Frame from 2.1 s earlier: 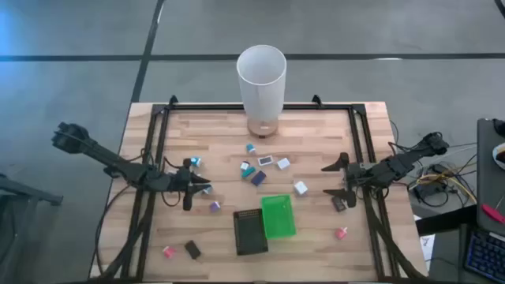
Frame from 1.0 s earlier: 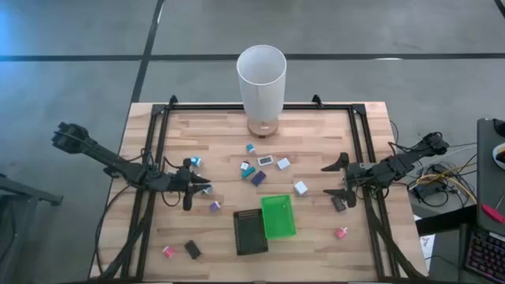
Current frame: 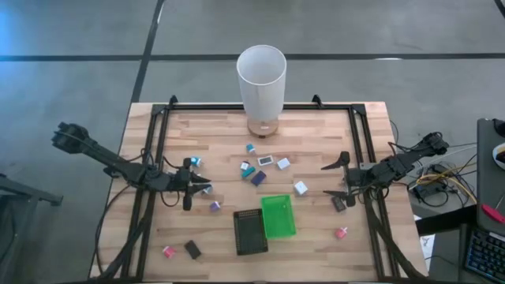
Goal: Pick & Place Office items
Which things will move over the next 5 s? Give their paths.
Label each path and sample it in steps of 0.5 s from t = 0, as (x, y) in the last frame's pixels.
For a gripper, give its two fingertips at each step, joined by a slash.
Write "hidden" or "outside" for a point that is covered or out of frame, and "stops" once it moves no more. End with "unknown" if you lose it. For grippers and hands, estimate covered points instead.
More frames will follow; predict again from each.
robot's left gripper: (211, 182)/(211, 186) (211, 181)/(212, 185) (211, 176)/(211, 180) (205, 158)/(207, 160) (206, 158)/(206, 159) (206, 158)/(206, 159) (215, 175)/(215, 177) (216, 167)/(217, 169) (214, 162)/(214, 164) stops
robot's right gripper: (323, 191)/(321, 170) (324, 189)/(321, 171) (324, 189)/(321, 170) (324, 188)/(321, 170) (327, 185)/(322, 168) (329, 187)/(322, 170) (324, 188)/(320, 174) (318, 184)/(331, 171) (311, 188)/(325, 175) (297, 191)/(311, 179) (295, 193)/(309, 182)

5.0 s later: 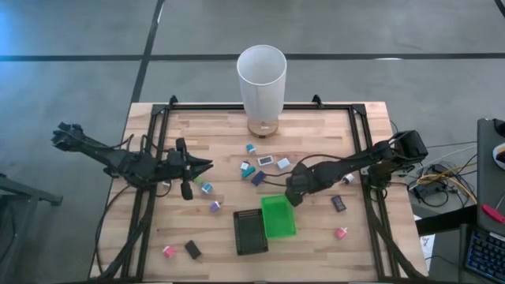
white charger plug: hidden hidden hidden hidden (295, 189) (285, 205) (277, 216) (275, 217) (274, 218) (274, 223) (274, 224)
robot's right gripper: (295, 193)/(309, 182) (299, 193)/(312, 183) (297, 191)/(302, 186) (306, 187)/(311, 181) (300, 189)/(304, 183) (278, 213)/(279, 203) (277, 218)/(279, 209) (278, 215)/(280, 208) (275, 219)/(279, 205) (273, 219)/(275, 201) (286, 199)/(290, 182)

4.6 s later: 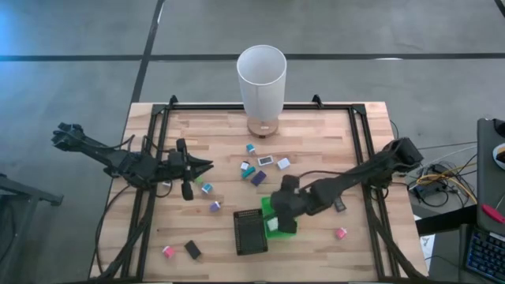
robot's left gripper: (213, 163)/(214, 165) (218, 168)/(219, 171) (229, 172)/(230, 174) (234, 170)/(238, 175) (234, 166)/(240, 175) (239, 167)/(245, 175) (242, 167)/(248, 175) (243, 170)/(249, 178) stops
robot's right gripper: (275, 213)/(277, 195) (287, 194)/(293, 176) (295, 170)/(304, 154) (302, 168)/(310, 151) (305, 165)/(314, 149) (304, 167)/(313, 150) stops

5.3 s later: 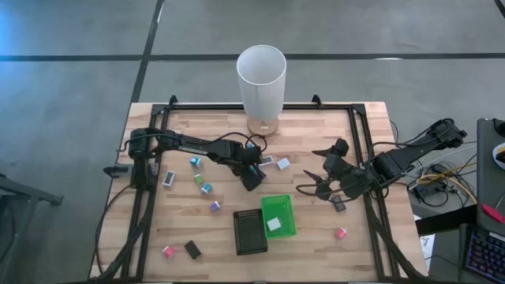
teal eraser: (249, 170) (250, 170) (255, 172) (254, 192) (250, 214) (251, 223) (251, 225) stops
robot's left gripper: (247, 173)/(249, 176) (245, 175)/(246, 176) (251, 171)/(252, 172) (251, 191)/(252, 193) (244, 216)/(245, 218) (246, 224)/(247, 226) (246, 224)/(247, 226) (246, 223)/(248, 227) (245, 222)/(247, 227) (223, 205)/(225, 210) (224, 197)/(226, 202)

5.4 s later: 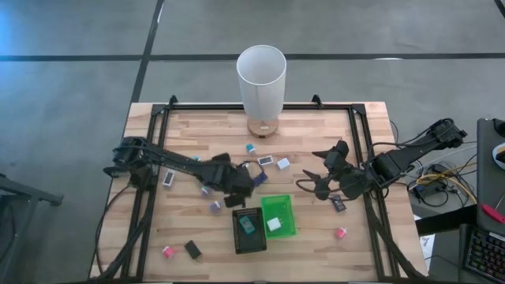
robot's left gripper: (232, 174)/(234, 180) (245, 166)/(248, 174) (254, 156)/(258, 166) (259, 153)/(262, 163) (264, 154)/(267, 164) (263, 153)/(266, 162) (263, 153)/(266, 162) (264, 155)/(267, 165) (264, 159)/(265, 165) (263, 158)/(265, 164) (270, 153)/(271, 160)

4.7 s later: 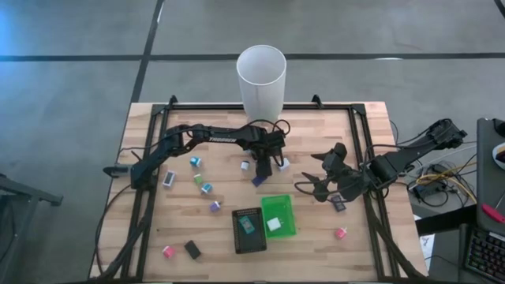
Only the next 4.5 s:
white eraser with dark label: hidden hidden (263, 166) (252, 177) (250, 195) (253, 210) (247, 218) (245, 223) (249, 225) (252, 228)
robot's left gripper: (264, 157)/(265, 163) (274, 153)/(274, 160) (264, 164)/(265, 172) (248, 174)/(249, 181) (252, 196)/(253, 204) (252, 210)/(254, 218) (245, 218)/(247, 226) (241, 222)/(243, 229) (245, 227)/(246, 234) (251, 230)/(253, 237)

